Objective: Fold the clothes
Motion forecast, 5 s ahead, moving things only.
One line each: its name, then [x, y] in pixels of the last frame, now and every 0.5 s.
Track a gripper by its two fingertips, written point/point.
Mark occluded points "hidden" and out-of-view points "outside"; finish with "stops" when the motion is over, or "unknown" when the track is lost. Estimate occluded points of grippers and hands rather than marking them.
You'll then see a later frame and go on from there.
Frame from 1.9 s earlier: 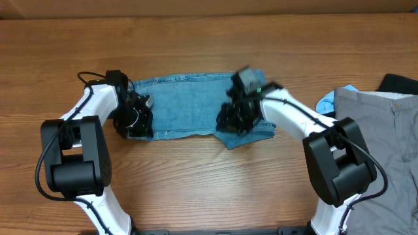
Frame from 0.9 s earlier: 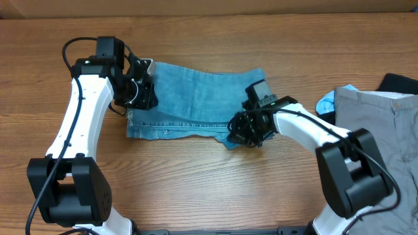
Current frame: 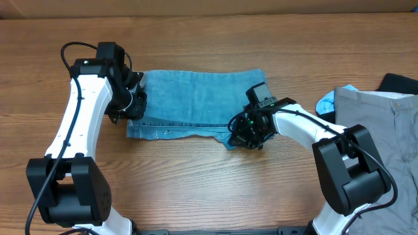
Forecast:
blue denim jeans: [202, 106] [201, 106] [200, 106] [200, 106] [201, 106] [201, 106] [191, 107] [167, 107] [160, 108] stops
robot's left gripper: [135, 116]/[141, 116] [120, 121]/[143, 122] [112, 118]/[143, 116] [119, 113]/[150, 111] [133, 111]/[163, 111] [128, 114]/[159, 114] [101, 117]/[134, 114] [83, 111]/[116, 103] [99, 115]/[131, 107] [119, 128]/[146, 117] [103, 109]/[133, 103]
robot's right gripper: [229, 143]/[230, 144] [229, 143]/[230, 144] [229, 143]/[230, 144] [231, 103]/[234, 104] [243, 110]/[245, 111] [258, 114]/[259, 116] [257, 116]/[258, 118] [256, 115]/[258, 117] [228, 96]/[228, 96] [219, 116]/[219, 116] [221, 117]/[221, 117]

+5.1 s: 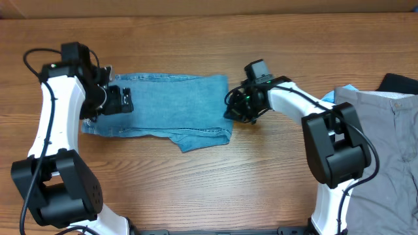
blue denim jeans: [160, 108] [160, 108] [161, 108] [166, 110] [169, 111] [169, 112] [172, 113] [181, 116] [193, 116] stops
robot's left gripper: [101, 114]/[132, 108] [95, 121]/[124, 112] [99, 122]/[127, 113] [104, 119]/[132, 111] [125, 106]/[127, 105] [129, 103]/[129, 103] [107, 111]/[108, 110] [90, 118]/[111, 109] [118, 115]/[138, 108] [128, 111]/[140, 107] [126, 113]/[135, 109]
robot's right gripper: [225, 116]/[226, 116] [228, 105]/[230, 106] [207, 93]/[209, 94] [222, 102]/[223, 103] [231, 91]/[232, 91] [218, 112]/[220, 113] [222, 130]/[222, 130] [236, 133]/[236, 133] [250, 128]/[250, 128] stops

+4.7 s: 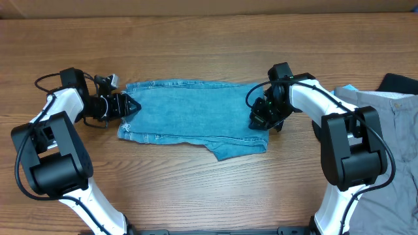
robot's left gripper: [128, 112]/[140, 107] [123, 118]/[130, 114] [111, 108]/[114, 106] [138, 103]/[138, 103] [133, 107]/[136, 106] [104, 113]/[122, 106] [110, 120]/[128, 112] [119, 122]/[136, 115] [129, 115]/[140, 110] [136, 118]/[136, 118] [126, 112]/[127, 111]
robot's right gripper: [251, 128]/[251, 128] [252, 128]/[253, 128] [240, 100]/[242, 101] [194, 111]/[194, 111] [194, 129]/[194, 129] [201, 134]/[201, 134] [185, 115]/[185, 115] [189, 126]/[189, 126] stops

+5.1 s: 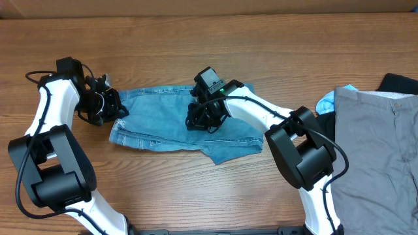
blue denim jeans: [189, 121] [148, 121] [173, 125] [182, 131] [183, 131] [183, 130] [182, 129] [182, 127] [182, 127] [182, 128] [184, 132]
robot's left gripper: [125, 114]/[126, 113] [94, 87]/[95, 87] [156, 85]/[157, 85] [186, 103]/[187, 103] [191, 112]/[205, 112] [163, 96]/[184, 94] [164, 91]/[165, 91] [151, 88]/[151, 88] [153, 90]/[156, 90] [166, 123]/[166, 123] [168, 140]/[168, 140]
robot's right gripper: [189, 128]/[189, 128] [213, 93]/[213, 93] [245, 89]/[245, 89] [251, 92]/[251, 92] [254, 94]/[254, 94] [253, 94]/[253, 94] [217, 96]/[218, 96] [200, 135]/[203, 135] [213, 139]/[213, 139] [198, 97]/[198, 97] [203, 122]/[203, 122]

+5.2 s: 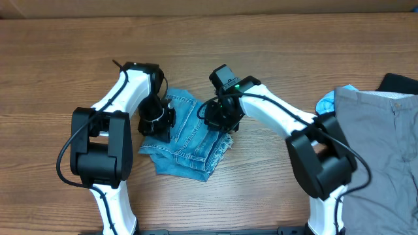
blue denim jeans: [185, 135] [187, 136] [189, 137] [193, 139] [194, 140] [201, 142] stops
robot's left gripper: [168, 141]/[168, 141] [167, 125]/[168, 125] [159, 126]/[164, 125] [163, 115]/[167, 115] [176, 99]/[178, 99] [169, 113]/[174, 113] [157, 88]/[161, 88] [169, 94]/[177, 96] [180, 142]/[185, 143] [179, 170]/[183, 170] [167, 137]/[181, 137]
robot's right gripper: [209, 128]/[209, 128] [195, 147]/[195, 147] [208, 162]/[208, 162] [219, 141]/[220, 141] [211, 114]/[212, 114] [220, 126]/[220, 126] [233, 118]/[233, 118] [233, 132]/[233, 132] [221, 159]/[221, 159] [227, 166]/[227, 166] [227, 140]/[227, 140]

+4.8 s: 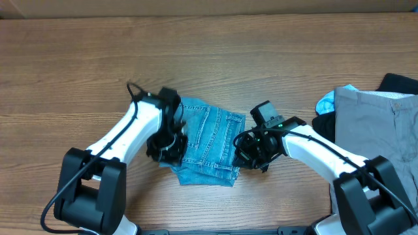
blue denim jeans: [203, 142] [203, 142] [203, 142] [204, 142] [202, 141] [119, 93] [84, 83] [85, 84] [85, 84] [88, 77] [93, 68]
robot's left gripper: [174, 163]/[179, 164] [155, 126]/[177, 126] [164, 141]/[190, 140] [183, 142]/[189, 141] [180, 140]/[183, 139] [93, 92]/[95, 89] [71, 113]/[80, 92] [56, 107]/[58, 104] [73, 104]/[73, 104] [90, 102]/[90, 102] [103, 80]/[105, 78]
robot's right gripper: [233, 164]/[233, 164] [227, 132]/[227, 132] [227, 154]/[227, 154] [226, 154]/[226, 154] [226, 149]/[226, 149] [229, 131]/[229, 131] [231, 131]/[231, 131] [231, 131]/[231, 131] stops

